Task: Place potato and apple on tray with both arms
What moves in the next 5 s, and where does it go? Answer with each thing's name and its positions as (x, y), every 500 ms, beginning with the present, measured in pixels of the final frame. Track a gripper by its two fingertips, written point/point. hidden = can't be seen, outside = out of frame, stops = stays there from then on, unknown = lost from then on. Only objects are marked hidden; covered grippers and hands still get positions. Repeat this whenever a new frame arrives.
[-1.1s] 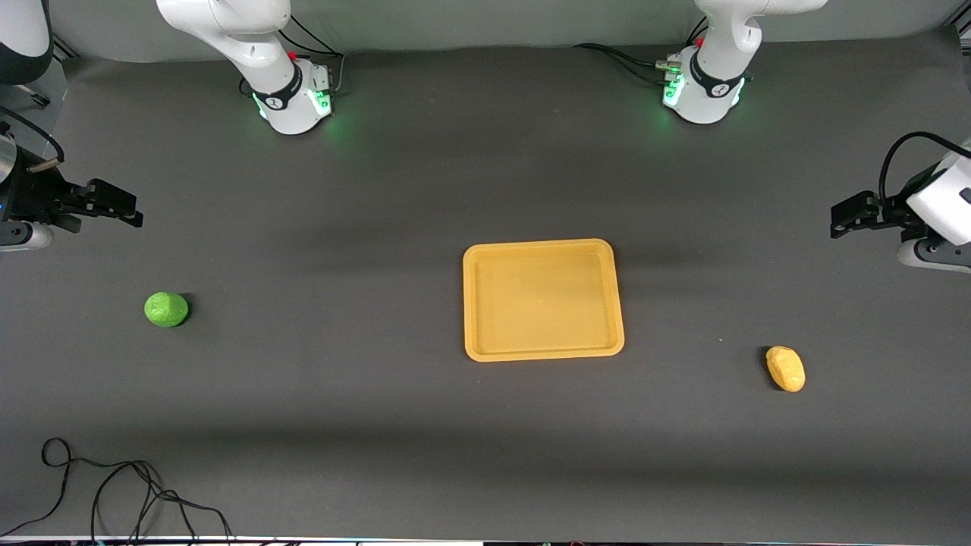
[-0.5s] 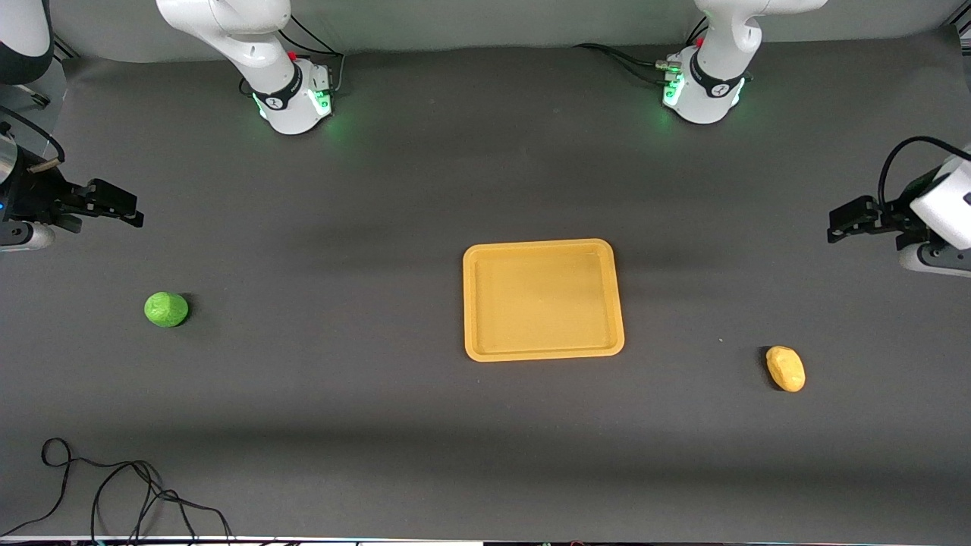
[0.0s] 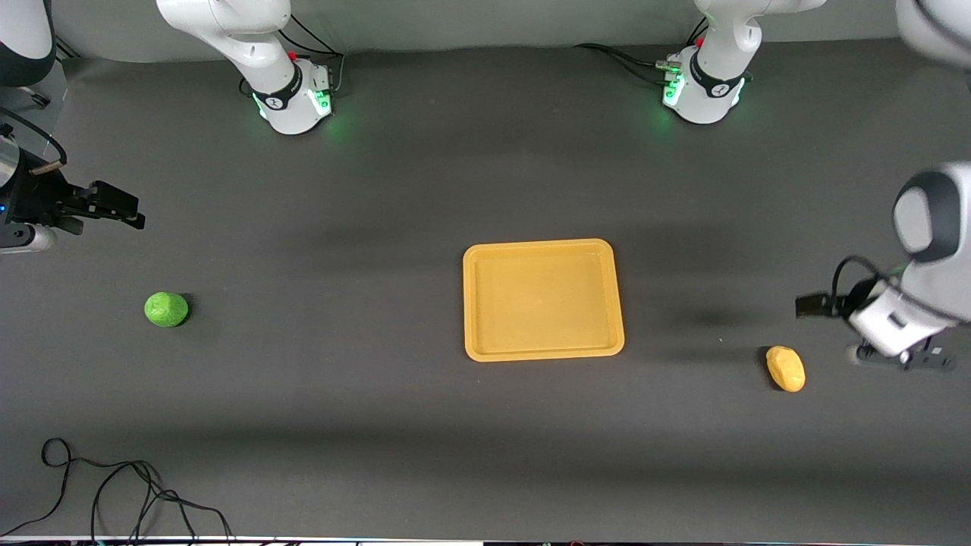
green apple: (165, 309) (165, 309) (165, 309) (165, 309) (165, 309) (165, 309) (165, 309) (134, 306) (102, 299) (129, 292) (307, 293)
yellow potato: (784, 367) (784, 367) (785, 365) (759, 342) (667, 305) (634, 301) (602, 297) stops
robot's left gripper: (801, 311)/(854, 316) (773, 366)/(818, 370) (767, 374)/(799, 376) (766, 351)/(792, 353) (621, 309)/(647, 313) (587, 301)/(610, 303) (583, 303)/(620, 306) (638, 302)/(684, 302) (785, 248)/(842, 255) (859, 223)/(926, 228) (855, 224)/(922, 229)
robot's right gripper: (84, 229)/(141, 224) (55, 240)/(110, 236) outside/(41, 231) (48, 265)/(96, 261) (110, 296)/(150, 292) (135, 308)/(172, 304) (148, 313)/(182, 310) (143, 333)/(170, 328) (72, 294)/(104, 287) (109, 302)/(145, 295) (298, 304)/(335, 303)

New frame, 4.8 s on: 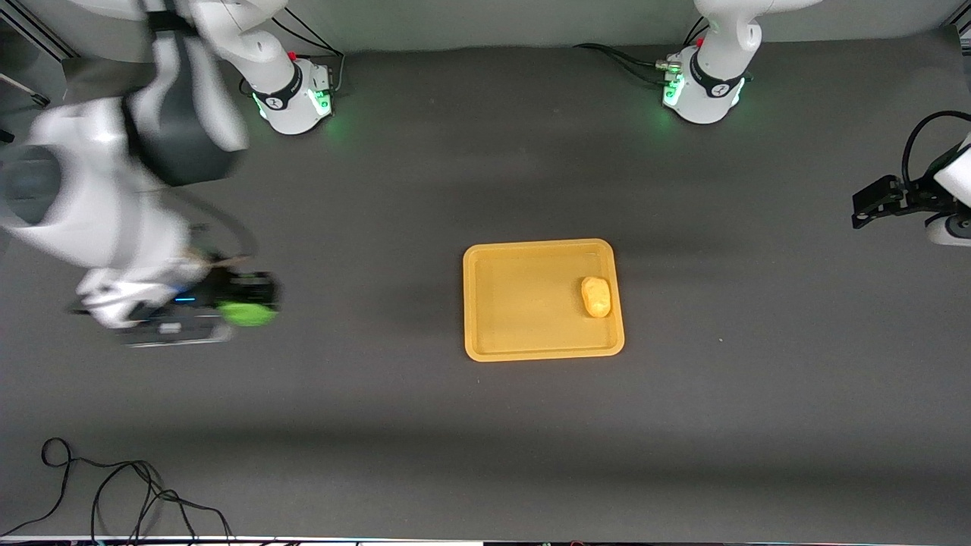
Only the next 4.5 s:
green apple: (246, 303) (450, 268) (529, 269) (537, 289) stops
robot's left gripper: (858, 223)/(926, 228) (852, 228)/(917, 233) (845, 229)/(909, 234) (845, 229)/(908, 234) (844, 228)/(907, 233) (835, 231)/(897, 237) stops
robot's right gripper: (230, 308)/(267, 306) (438, 276)/(473, 278) (516, 264)/(548, 265) (518, 296)/(546, 297) (514, 300)/(551, 302) (486, 268)/(535, 274) (347, 242)/(405, 249) (175, 228)/(231, 230) (66, 232)/(120, 233) (78, 232)/(134, 230)

